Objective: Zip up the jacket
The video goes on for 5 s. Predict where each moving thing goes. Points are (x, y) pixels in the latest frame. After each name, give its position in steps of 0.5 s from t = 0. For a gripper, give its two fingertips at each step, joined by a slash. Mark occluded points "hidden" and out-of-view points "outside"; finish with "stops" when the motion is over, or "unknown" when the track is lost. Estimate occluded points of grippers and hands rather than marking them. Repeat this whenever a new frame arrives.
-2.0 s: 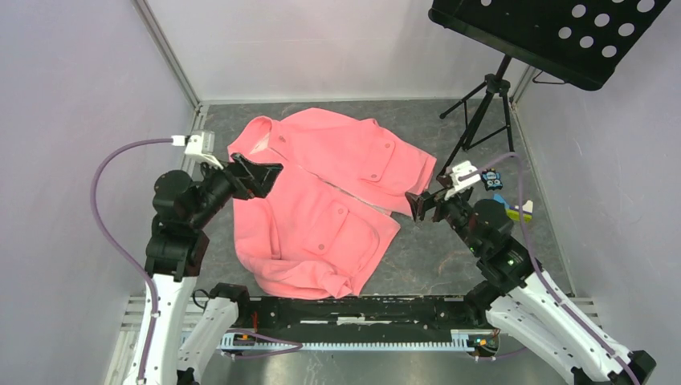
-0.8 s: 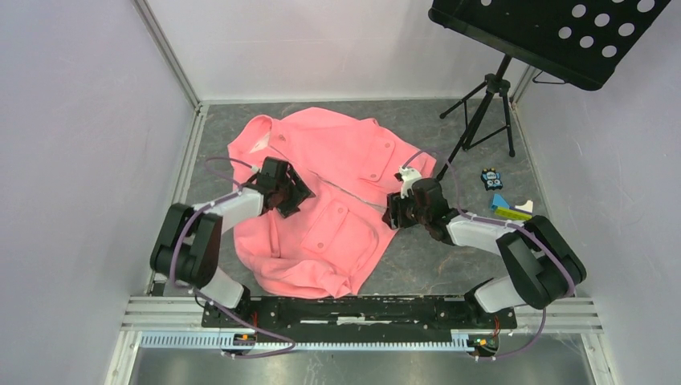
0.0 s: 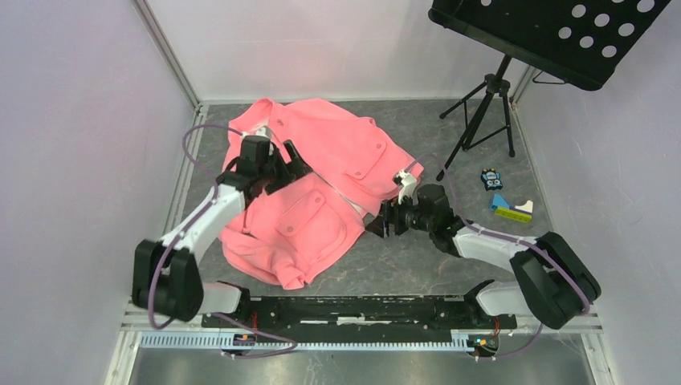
robot's left gripper: (289, 183)/(311, 171) (327, 234)/(347, 231) (332, 231)/(350, 227) (338, 233)/(353, 225) (346, 226)/(354, 218) (347, 222)/(353, 215) (350, 221)/(350, 221) (351, 229)/(351, 229) stops
robot's right gripper: (366, 227)/(380, 219) (366, 234)/(375, 235) (360, 229)/(365, 233) (363, 220)/(363, 220) (359, 217)/(359, 217) (355, 221)/(355, 221) (354, 227)/(358, 225) (361, 235)/(368, 226) (355, 237)/(360, 230) (354, 232)/(355, 231) (355, 231)/(355, 231)

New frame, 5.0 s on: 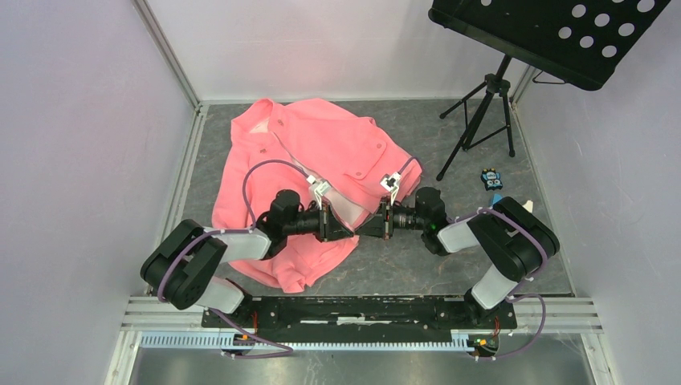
robot's left gripper: (353, 234)/(353, 234) (351, 236)/(356, 237) (356, 233)/(359, 233) (356, 233)/(356, 233) (351, 238)/(351, 238) (352, 238)/(352, 238) (352, 239)/(352, 239) (353, 239)/(353, 239) (353, 239)/(353, 239) (349, 232)/(349, 232) (340, 223)/(340, 223)
robot's right gripper: (355, 231)/(355, 231) (355, 228)/(355, 228) (355, 226)/(355, 226) (359, 226)/(361, 223) (389, 215)/(400, 213) (386, 206)/(392, 203) (385, 214)/(392, 208) (384, 217)/(392, 209) (382, 211)/(383, 210) (366, 206)/(366, 206) (361, 202)/(361, 202)

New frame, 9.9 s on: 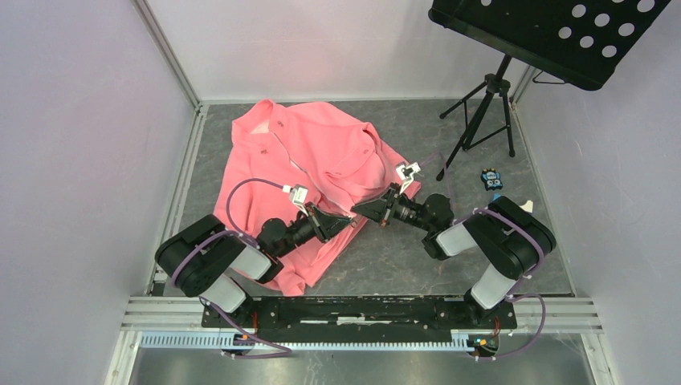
robot's left gripper: (353, 218)/(353, 218) (348, 219)/(348, 219) (330, 221)/(330, 221) (326, 230)/(326, 230) (326, 230)/(326, 230) (327, 230)/(327, 230) (330, 218)/(330, 218) (333, 212)/(333, 212) stops
robot's right gripper: (352, 208)/(352, 208) (358, 205)/(358, 205) (375, 228)/(384, 220) (368, 230)/(374, 220) (364, 226)/(366, 223) (361, 216)/(361, 216) (346, 200)/(346, 200) (344, 203)/(344, 203) stops

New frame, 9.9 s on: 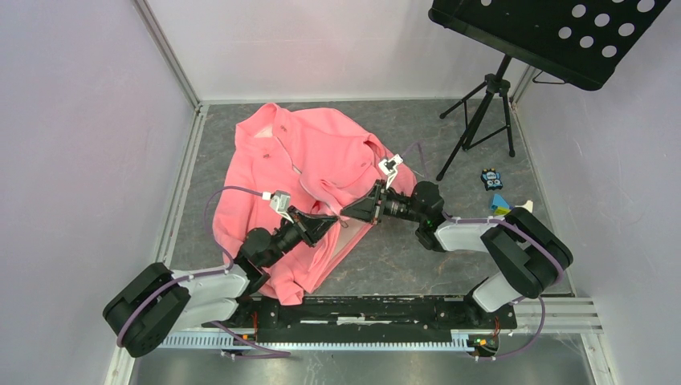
robot's left gripper: (336, 217)/(336, 217) (336, 219)/(336, 219) (327, 230)/(327, 230) (324, 237)/(324, 237) (324, 237)/(324, 237) (327, 239)/(327, 239) (332, 238)/(332, 238) (333, 239)/(333, 239) (334, 239)/(334, 239) (334, 228)/(334, 228) (332, 215)/(332, 215)
robot's right gripper: (341, 211)/(341, 211) (346, 210)/(346, 210) (368, 238)/(379, 229) (370, 221)/(381, 214) (386, 210)/(409, 197) (367, 222)/(376, 212) (370, 223)/(377, 216) (375, 224)/(381, 218) (374, 220)/(374, 220) (360, 215)/(360, 215) (348, 211)/(348, 211)

